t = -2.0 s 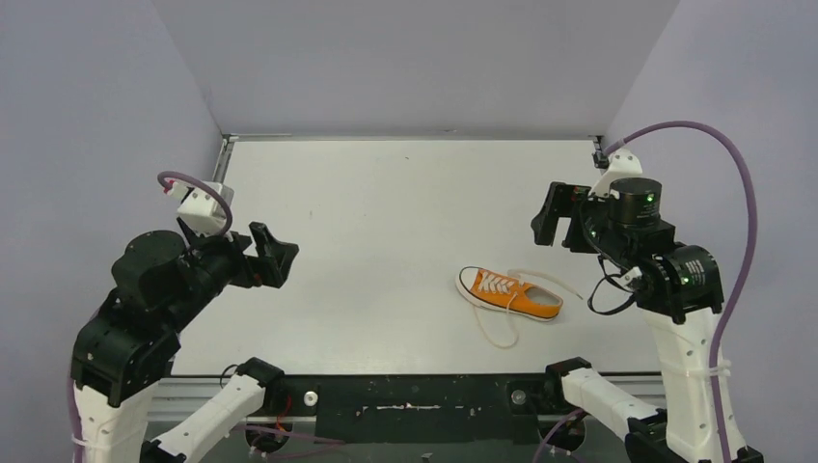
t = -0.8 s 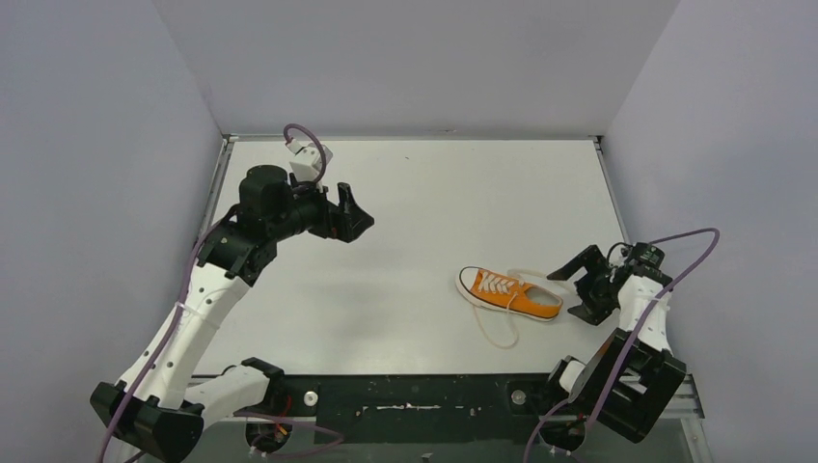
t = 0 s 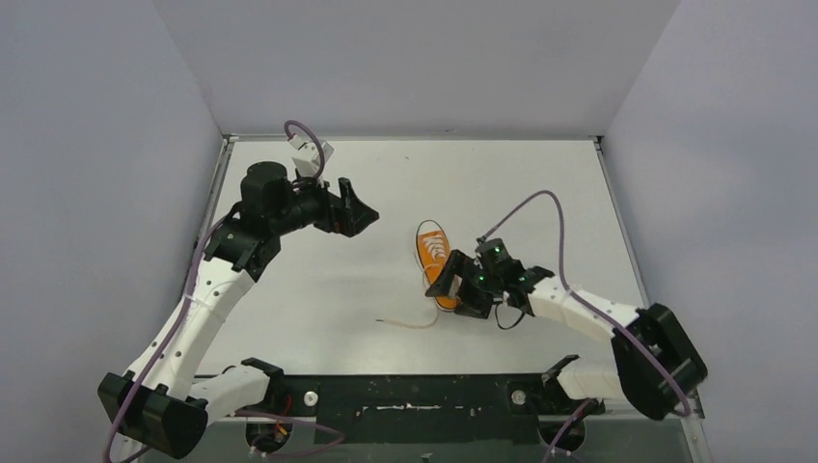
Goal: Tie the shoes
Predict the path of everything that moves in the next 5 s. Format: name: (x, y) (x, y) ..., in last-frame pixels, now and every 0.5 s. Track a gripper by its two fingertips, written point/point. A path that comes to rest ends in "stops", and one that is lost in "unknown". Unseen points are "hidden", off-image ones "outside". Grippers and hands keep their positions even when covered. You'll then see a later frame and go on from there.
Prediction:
robot's left gripper: (349, 203)/(378, 213) (374, 227)/(396, 230) (403, 271)/(416, 271) (418, 281)/(423, 281) (415, 270)/(416, 270) (417, 255)/(417, 255) (419, 249)/(420, 249) (420, 245)/(421, 245) (421, 243)/(422, 244) (433, 238)/(434, 239) (437, 241)/(438, 243)
robot's right gripper: (427, 292)/(456, 309) (461, 274)/(493, 278) (482, 259)/(514, 259) (486, 260)/(516, 258) (490, 270)/(512, 269) (500, 269)/(504, 269) (475, 259)/(490, 250) (463, 265)/(473, 255) (468, 256)/(470, 254) (459, 241)/(461, 239) (454, 236)/(456, 235)

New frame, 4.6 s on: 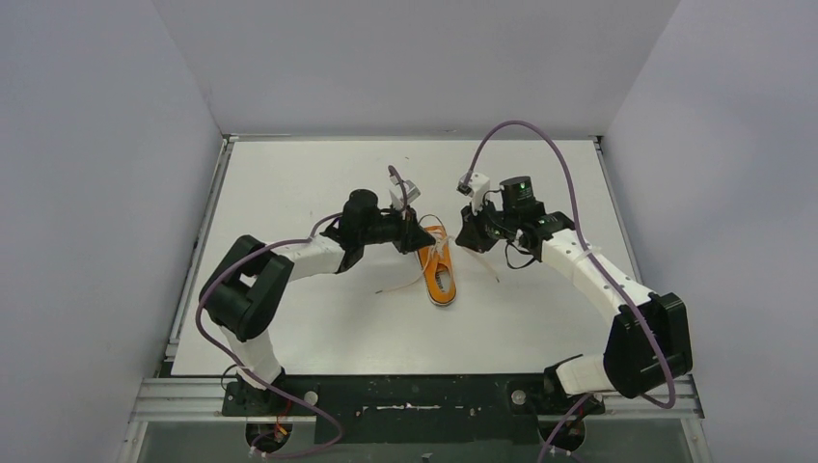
robot's left gripper: (435, 239)/(435, 240) (437, 243)/(438, 245) (435, 243)/(439, 248) (444, 242)/(446, 245) (444, 247)/(444, 247) (444, 247)/(444, 247) (439, 243)/(439, 244) (427, 256)/(427, 256) (431, 250)/(431, 250) (437, 246)/(438, 247) (439, 247)/(440, 247)
robot's right gripper: (456, 241)/(458, 240) (455, 237)/(456, 235) (453, 238)/(455, 237) (450, 239)/(451, 237) (479, 245)/(505, 257) (471, 265)/(484, 287) (477, 230)/(478, 232) (397, 193)/(399, 194) (434, 209)/(455, 215) (434, 262)/(449, 263) (449, 233)/(458, 240)

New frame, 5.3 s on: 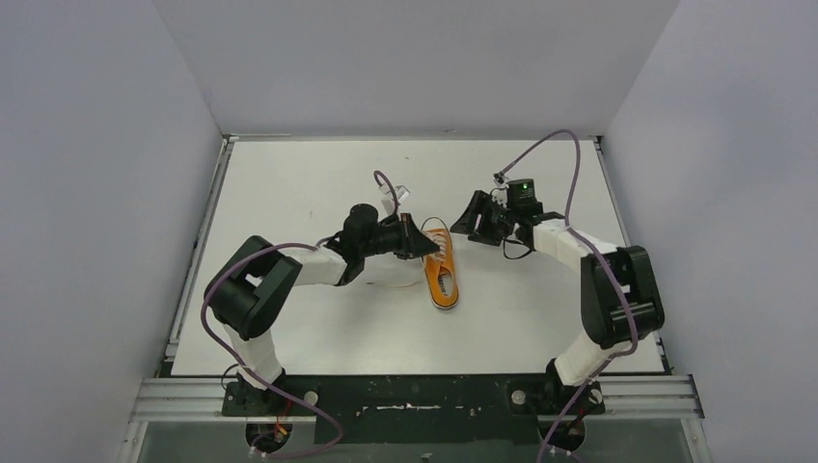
robot's left gripper: (439, 247)/(439, 247) (441, 242)/(441, 242) (438, 242)/(439, 242) (432, 240)/(433, 240) (434, 242)/(434, 242) (431, 238)/(431, 238) (433, 232)/(433, 232) stops
robot's right gripper: (451, 230)/(467, 237) (415, 278)/(425, 275) (412, 269)/(424, 268) (424, 278)/(426, 278) (452, 250)/(456, 250) (468, 241)/(476, 239) (469, 251)/(481, 243) (461, 244)/(467, 230) (458, 242)/(459, 241) (445, 214)/(446, 215) (434, 227)/(436, 227)

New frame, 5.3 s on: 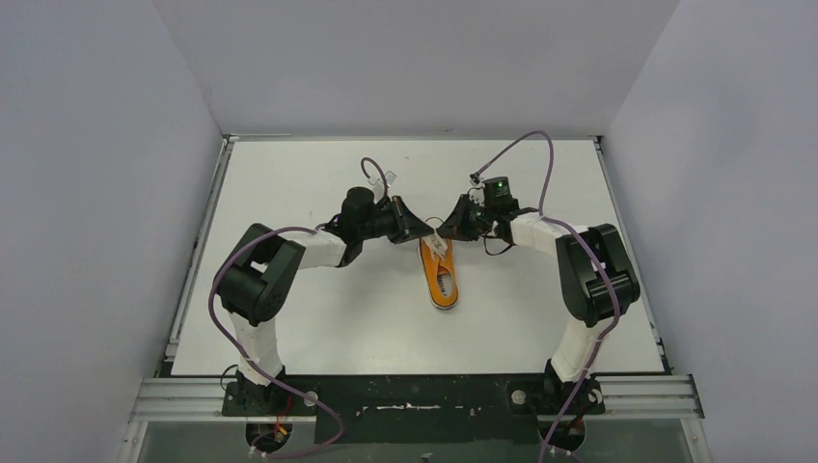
robot's left gripper: (433, 230)/(433, 230) (433, 230)/(433, 230) (435, 235)/(436, 235) (439, 238)/(440, 238) (440, 241)/(440, 240) (440, 240)/(441, 240) (440, 240)/(441, 240) (437, 241)/(438, 240) (388, 232)/(408, 223) (399, 223)/(420, 212) (403, 240)/(409, 236)
robot's right gripper: (436, 233)/(438, 234) (432, 236)/(433, 237) (433, 253)/(434, 254) (437, 251)/(441, 253) (454, 251)/(468, 253) (428, 268)/(440, 267) (431, 274)/(441, 273) (440, 273)/(443, 273) (447, 293)/(449, 293) (466, 296)/(469, 296) (476, 289)/(479, 289)

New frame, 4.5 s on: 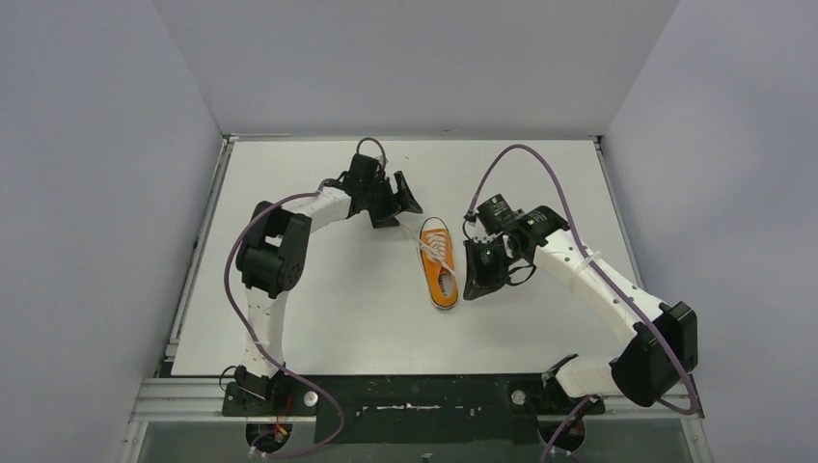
robot's left gripper: (399, 223)/(420, 212) (403, 240)/(410, 236) (385, 255)/(385, 254) (369, 263)/(370, 263) (362, 283)/(363, 283) (358, 265)/(381, 270) (404, 264)/(417, 273) (410, 265)/(417, 270) (412, 264)/(413, 265) (428, 244)/(429, 244) (434, 238)/(435, 238)
robot's right gripper: (466, 296)/(469, 296) (476, 290)/(479, 290) (529, 250)/(532, 251) (556, 241)/(558, 242) (571, 264)/(574, 266) (541, 251)/(572, 268) (484, 244)/(506, 265) (496, 255)/(510, 265) (499, 237)/(501, 238) (446, 194)/(448, 196) (436, 187)/(438, 189)

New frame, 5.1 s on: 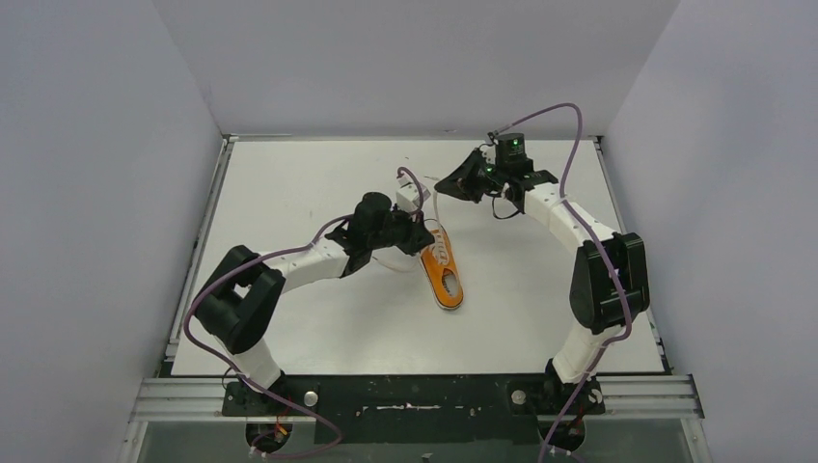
robot's left gripper: (435, 238)/(435, 238) (433, 245)/(434, 245) (433, 251)/(433, 251) (436, 258)/(436, 259) (439, 260)/(440, 261) (442, 251)/(442, 251) (443, 252)/(443, 253) (438, 252)/(438, 252) (439, 255)/(440, 256) (436, 253)/(436, 253) (440, 247)/(440, 247)
robot's right gripper: (435, 187)/(436, 189) (446, 190)/(448, 191) (399, 207)/(400, 208) (384, 259)/(385, 259) (395, 244)/(410, 252) (441, 233)/(463, 227) (422, 313)/(421, 276) (403, 290)/(392, 263) (398, 270)/(396, 267) (400, 269)/(400, 266) (451, 270)/(453, 269)

